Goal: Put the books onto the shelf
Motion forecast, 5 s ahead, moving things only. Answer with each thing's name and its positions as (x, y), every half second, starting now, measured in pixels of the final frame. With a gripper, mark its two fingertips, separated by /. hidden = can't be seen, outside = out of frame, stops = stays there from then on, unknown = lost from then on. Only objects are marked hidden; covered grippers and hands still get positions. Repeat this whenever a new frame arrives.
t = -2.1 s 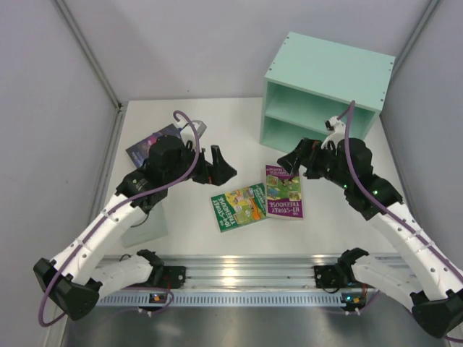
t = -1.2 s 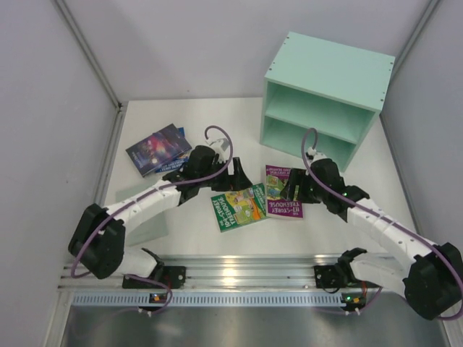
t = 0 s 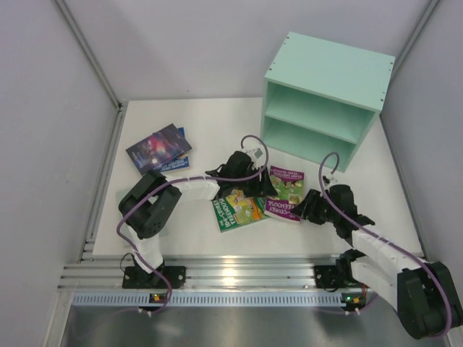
purple paperback book: (284, 194) (281, 200) (279, 207) (275, 215) (275, 216) (276, 218) (276, 219) (274, 217) (273, 211) (273, 205) (272, 201)
robot's left gripper: (268, 195)/(278, 194) (272, 199)/(273, 199) (273, 194)/(274, 194) (266, 196)/(267, 196) (239, 195)/(258, 200) (246, 209)/(262, 214) (252, 210)/(267, 212) (265, 214)/(267, 214) (263, 206)/(266, 206) (262, 199)/(264, 199) (250, 191)/(260, 189)
robot's right gripper: (291, 211)/(299, 213) (288, 208)/(304, 215) (293, 197)/(307, 208) (295, 201)/(306, 216) (294, 207)/(307, 223) (292, 206)/(300, 215) (292, 206)/(298, 212) (292, 208)/(297, 213) (284, 203)/(296, 214) (279, 205)/(288, 214) (282, 200)/(283, 201)

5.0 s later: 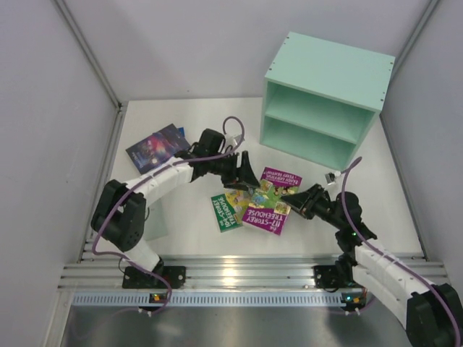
purple paperback book: (272, 200) (282, 152) (295, 124) (304, 113) (305, 103) (300, 98) (299, 101) (298, 104) stops
robot's left gripper: (248, 188)/(259, 185) (199, 128)/(219, 122) (195, 153)/(215, 147) (195, 158)/(214, 153) (197, 162)/(216, 157) (196, 162)/(215, 158) (195, 164)/(214, 160) (194, 164)/(213, 160) stops
robot's right gripper: (282, 198)/(283, 199) (290, 142)/(291, 145) (301, 129)/(302, 133) (310, 117)/(311, 120) (307, 109)/(307, 112) (290, 96)/(292, 110) (277, 106)/(282, 119) (283, 114)/(289, 123) (310, 123)/(319, 127) (312, 130)/(321, 131) (313, 133)/(321, 133)

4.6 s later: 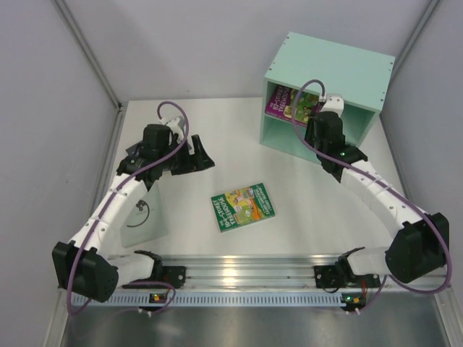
robot's left gripper: (194, 167)/(213, 163) (194, 167)/(213, 164) (194, 167)/(213, 164) (194, 167)/(213, 164) (194, 168)/(213, 165) (194, 170)/(213, 166) (194, 170)/(213, 166) (194, 170)/(213, 166) (193, 171)/(212, 167) (212, 194)/(228, 192) (220, 200)/(230, 200)
robot's right gripper: (311, 131)/(321, 132) (313, 133)/(322, 133) (316, 132)/(324, 132) (316, 128)/(322, 128) (318, 126)/(322, 126) (319, 125)/(322, 125) (319, 124)/(322, 124) (315, 123)/(323, 123) (311, 121)/(326, 123) (257, 194)/(276, 203) (250, 210)/(267, 223)

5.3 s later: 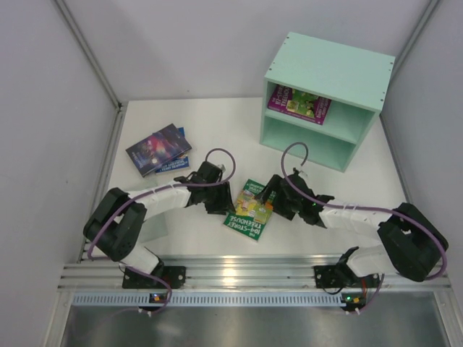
green paperback book: (250, 210) (250, 209) (247, 206) (245, 205) (244, 205) (244, 203) (252, 185) (263, 160) (277, 140) (294, 127) (305, 118)
robot's left gripper: (226, 213)/(235, 211) (225, 205)/(238, 203) (228, 202)/(228, 202) (228, 202)/(228, 202) (227, 202)/(227, 202) (227, 202)/(227, 202) (208, 188)/(220, 183) (192, 160)/(208, 154) (189, 166)/(205, 160) (190, 171)/(207, 165) (193, 175)/(209, 169)
robot's right gripper: (256, 198)/(274, 209) (257, 203)/(276, 212) (256, 205)/(276, 215) (253, 202)/(270, 213) (247, 198)/(263, 210) (253, 207)/(258, 211) (249, 198)/(252, 200) (263, 170)/(265, 173) (287, 139)/(289, 143) (303, 132)/(304, 136) (312, 121)/(312, 125)

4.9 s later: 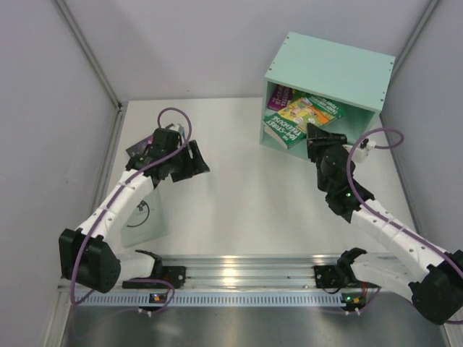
green paperback book: (304, 119) (308, 113) (310, 107) (310, 101) (304, 99) (304, 101) (306, 100) (309, 98) (303, 95) (300, 97) (298, 99)
robot's right gripper: (310, 124)/(311, 129) (311, 121)/(311, 125) (320, 115)/(320, 119) (318, 104)/(318, 108) (307, 103)/(307, 107) (303, 106)/(303, 110) (305, 109)/(305, 113) (311, 104)/(310, 108) (302, 100)/(302, 104) (288, 102)/(289, 110) (286, 104)/(288, 113)

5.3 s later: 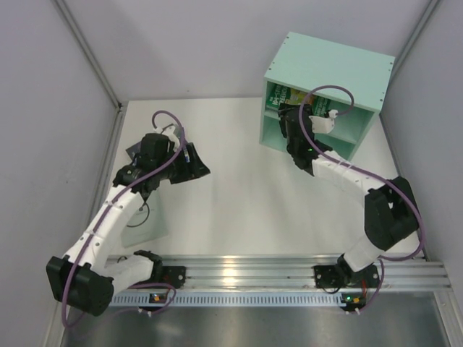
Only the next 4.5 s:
robot's left gripper: (192, 175)/(208, 170) (192, 175)/(208, 170) (191, 174)/(207, 170) (191, 175)/(208, 170) (192, 175)/(208, 170) (192, 175)/(208, 171) (189, 163)/(205, 157) (149, 150)/(164, 137) (134, 163)/(146, 149) (130, 176)/(142, 162)
robot's right gripper: (283, 105)/(286, 116) (289, 107)/(290, 114) (288, 109)/(289, 113) (289, 109)/(290, 112) (289, 107)/(290, 110) (288, 103)/(290, 109) (290, 104)/(293, 111) (302, 125)/(308, 130) (307, 123)/(310, 124) (280, 131)/(291, 135)

